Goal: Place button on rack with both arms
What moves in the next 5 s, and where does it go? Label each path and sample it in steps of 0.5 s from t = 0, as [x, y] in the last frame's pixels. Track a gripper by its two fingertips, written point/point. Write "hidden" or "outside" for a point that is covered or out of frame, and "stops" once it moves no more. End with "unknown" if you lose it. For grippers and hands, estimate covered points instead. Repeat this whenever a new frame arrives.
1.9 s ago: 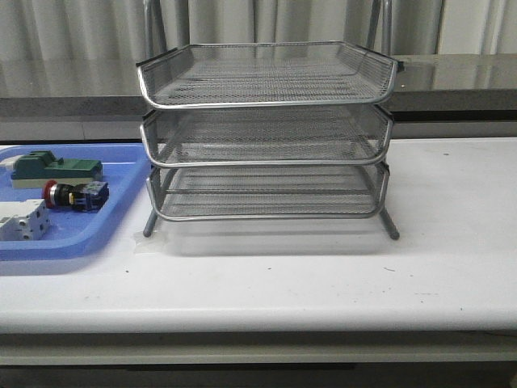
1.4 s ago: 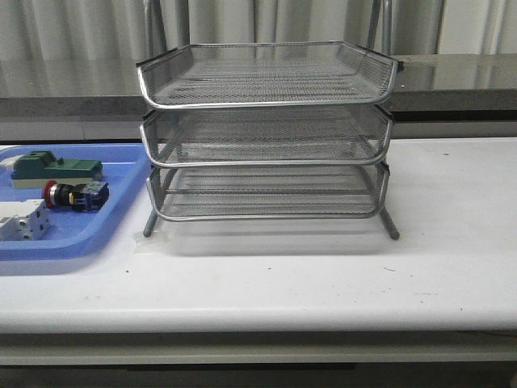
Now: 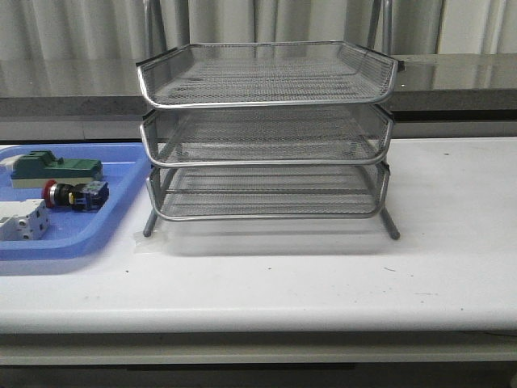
silver mesh rack tray: [267, 134] [267, 134] [267, 134] [267, 134] [267, 134] [267, 134] [265, 138] [264, 157] [264, 169] stops
robot's right gripper: outside outside [406, 128]/[446, 164] [355, 149]/[384, 183] [335, 147]/[362, 179] [342, 155]/[352, 167] [341, 167]/[350, 180] [361, 213]/[371, 228] [368, 224]/[385, 248] [352, 236]/[389, 280] [479, 258]/outside

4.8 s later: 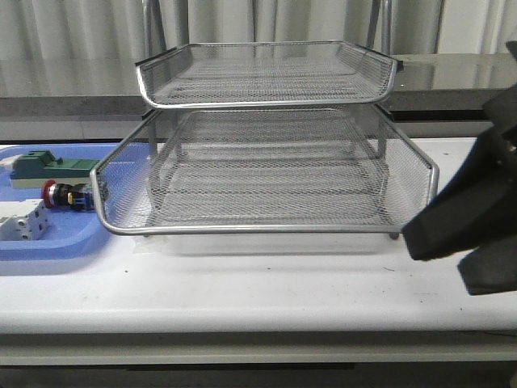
robot's left gripper: outside outside outside outside outside outside outside outside outside outside outside/[4, 56]
robot's right gripper: [407, 254]/[454, 288] outside outside outside outside stops

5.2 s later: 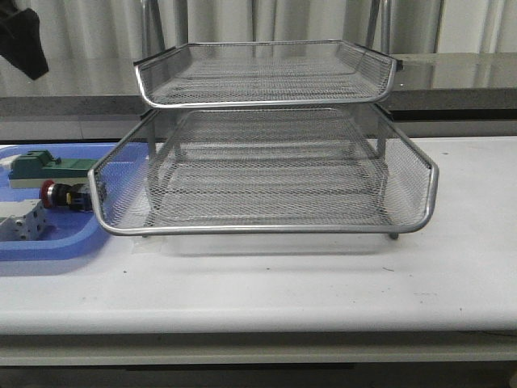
red-capped push button: [75, 196] [75, 196] [75, 196] [75, 196] [75, 196] [74, 195] [64, 175] [36, 103] [8, 38] [67, 28] [159, 100]
robot's left gripper: [3, 55]/[32, 76] [57, 119]/[67, 139] [76, 151]/[81, 171] [91, 175]/[92, 196] [93, 201]/[93, 222] [92, 209]/[92, 222] [91, 187]/[91, 199] [54, 116]/[56, 126] [13, 48]/[20, 57] [91, 44]/[97, 51] [220, 108]/[229, 118]

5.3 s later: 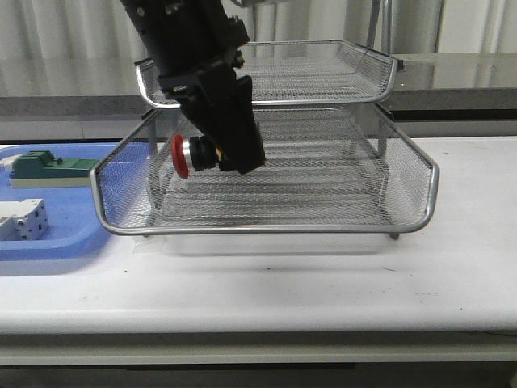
red-capped push button: [217, 154] [222, 163] [225, 166] stops
robot's left gripper: [248, 168]/[258, 181] [251, 176]/[264, 194] [250, 165]/[267, 186] [235, 100]/[254, 115] [77, 21]/[100, 28] outside outside outside outside outside outside

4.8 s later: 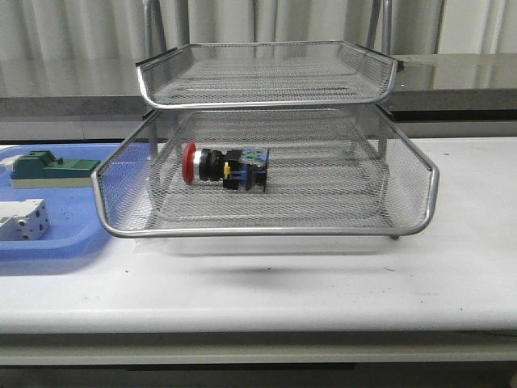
red-capped push button: [226, 167] [226, 167] [226, 167] [226, 167] [227, 163] [235, 144] [239, 131] stops
silver mesh rack tray: [266, 172] [266, 172] [266, 172] [266, 172] [266, 169] [267, 151] [267, 138] stops
robot's right gripper: outside outside [468, 239]/[468, 239] [346, 290]/[346, 290] [292, 299]/[292, 299] [263, 251]/[263, 251] [280, 187]/[280, 187] [295, 162]/[295, 162] [447, 44]/[447, 44] outside outside

